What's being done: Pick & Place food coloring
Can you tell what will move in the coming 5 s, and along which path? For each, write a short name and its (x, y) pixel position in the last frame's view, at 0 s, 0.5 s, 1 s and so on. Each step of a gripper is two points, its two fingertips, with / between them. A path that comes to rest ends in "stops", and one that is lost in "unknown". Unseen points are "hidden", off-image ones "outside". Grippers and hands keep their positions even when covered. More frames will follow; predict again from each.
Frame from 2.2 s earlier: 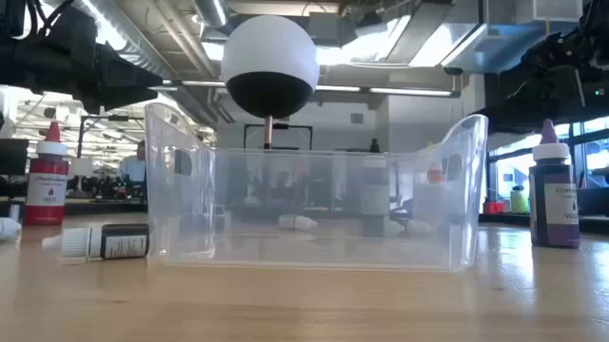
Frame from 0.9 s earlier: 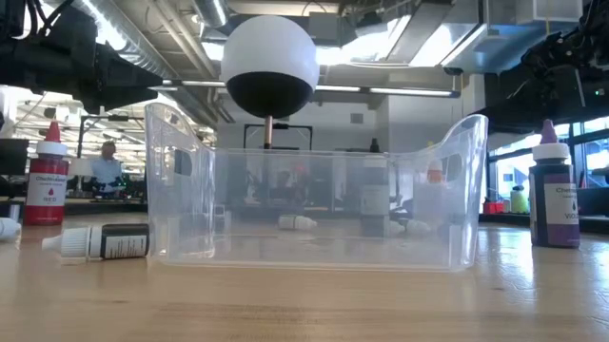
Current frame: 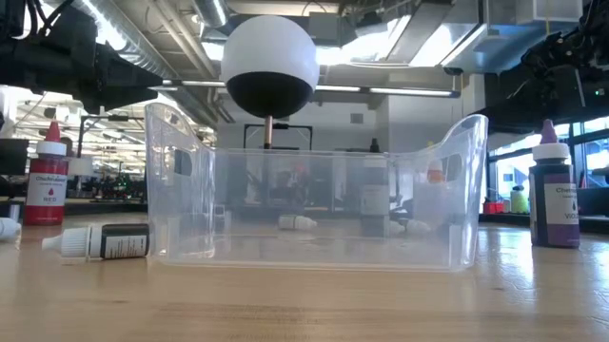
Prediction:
robot's left gripper: (159, 95)/(164, 83) (159, 95)/(164, 83) (159, 94)/(164, 83) (159, 95)/(164, 83) (159, 88)/(164, 75) (166, 69)/(171, 54) (83, 110)/(104, 109) (60, 118)/(84, 121) (48, 129)/(75, 136) (37, 156)/(65, 164) (41, 156)/(64, 162)

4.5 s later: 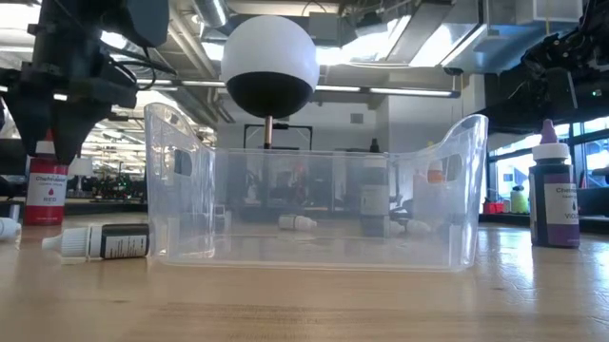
red food coloring bottle: (47, 180) (58, 175) (69, 170) (80, 165) (249, 61) (261, 88) (250, 114) (243, 139) (243, 160) (243, 165) (241, 173)
robot's left gripper: (37, 156)/(65, 164) (41, 156)/(64, 162) (49, 156)/(64, 161) (83, 139)/(94, 139) (233, 49)/(235, 35) (269, 60)/(269, 45) (244, 108)/(243, 100) (238, 100)/(235, 90) (240, 132)/(236, 126) (240, 134)/(237, 129) (239, 147)/(236, 143)

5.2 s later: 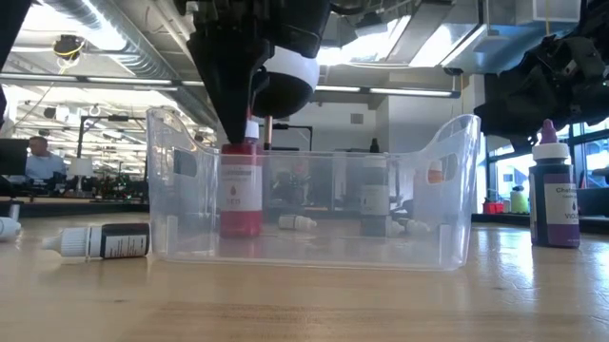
red food coloring bottle: (241, 178) (242, 179) (242, 179) (240, 176) (228, 175) stops
robot's left gripper: (238, 148)/(235, 144) (240, 148)/(236, 145) (239, 149)/(235, 145) (233, 127)/(227, 122) (219, 76)/(218, 76) (191, 71)/(193, 74) (196, 99)/(203, 94) (212, 110)/(216, 105) stops
robot's right gripper: (473, 114)/(468, 126) (473, 114)/(468, 126) (473, 114)/(468, 126) (474, 114)/(468, 126) (474, 114)/(468, 126) (477, 114)/(470, 126) (477, 114)/(470, 125) (476, 79)/(467, 93) (481, 20)/(466, 37) (521, 62)/(503, 79) (553, 98)/(534, 108)

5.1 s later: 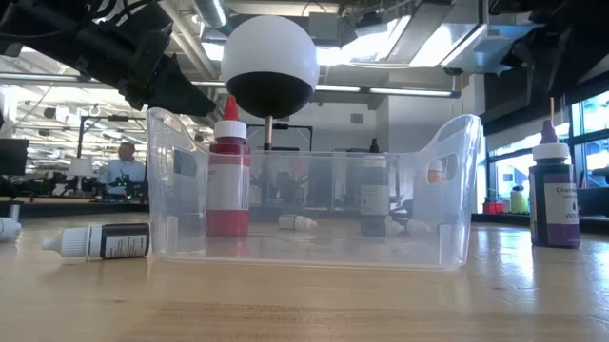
violet food coloring bottle: (553, 193) (553, 193) (553, 193) (549, 183) (504, 122) (399, 62) (383, 151) (387, 171) (388, 180) stops
robot's right gripper: (554, 98)/(535, 108) (566, 121)/(537, 134) (566, 155)/(536, 163) (556, 157)/(542, 160) (499, 56)/(486, 68) (411, 33)/(395, 44) (390, 110)/(374, 115) (396, 143)/(379, 144) (402, 145)/(383, 147) (406, 100)/(375, 109) (437, 38)/(419, 50)

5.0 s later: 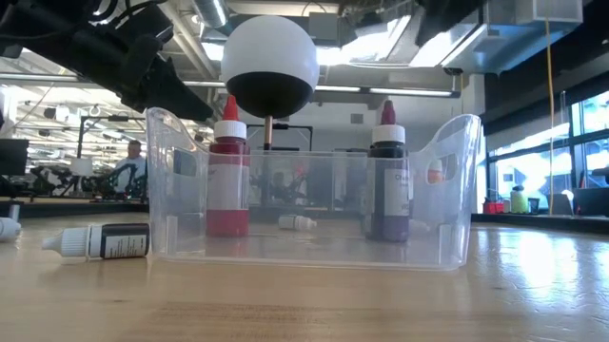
yellow food coloring bottle: (432, 190) (432, 190) (432, 190) (432, 190) (432, 190) (417, 158) (383, 82) (355, 80) (343, 126) (343, 147) (344, 155)
robot's right gripper: (437, 38)/(419, 50) (444, 121)/(431, 123) (433, 150)/(426, 148) (430, 161)/(425, 159) (430, 173)/(426, 170) (423, 158)/(420, 158) (386, 36)/(381, 44) (362, 43)/(353, 53) (347, 79)/(337, 87) (346, 107)/(336, 112) (349, 113)/(338, 117)

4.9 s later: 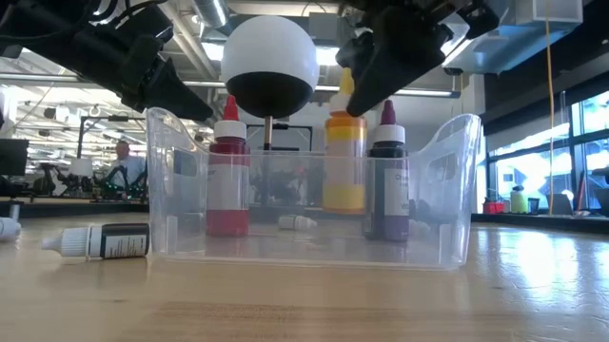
yellow food coloring bottle: (344, 151) (342, 167) (345, 171) (345, 177) stops
robot's left gripper: (208, 117)/(213, 114) (208, 117)/(213, 114) (208, 118)/(212, 115) (208, 118)/(212, 115) (208, 116)/(213, 113) (186, 123)/(199, 118) (172, 172)/(193, 170) (170, 194)/(193, 192) (167, 207)/(191, 205) (169, 210)/(192, 209) (181, 210)/(192, 211)
robot's right gripper: (350, 114)/(339, 118) (347, 134)/(336, 134) (352, 137)/(339, 137) (350, 123)/(335, 121) (415, 20)/(394, 35) (449, 52)/(429, 67) (446, 58)/(424, 68) (453, 69)/(430, 77) (455, 73)/(432, 80) (459, 78)/(435, 84) (459, 79)/(436, 86)

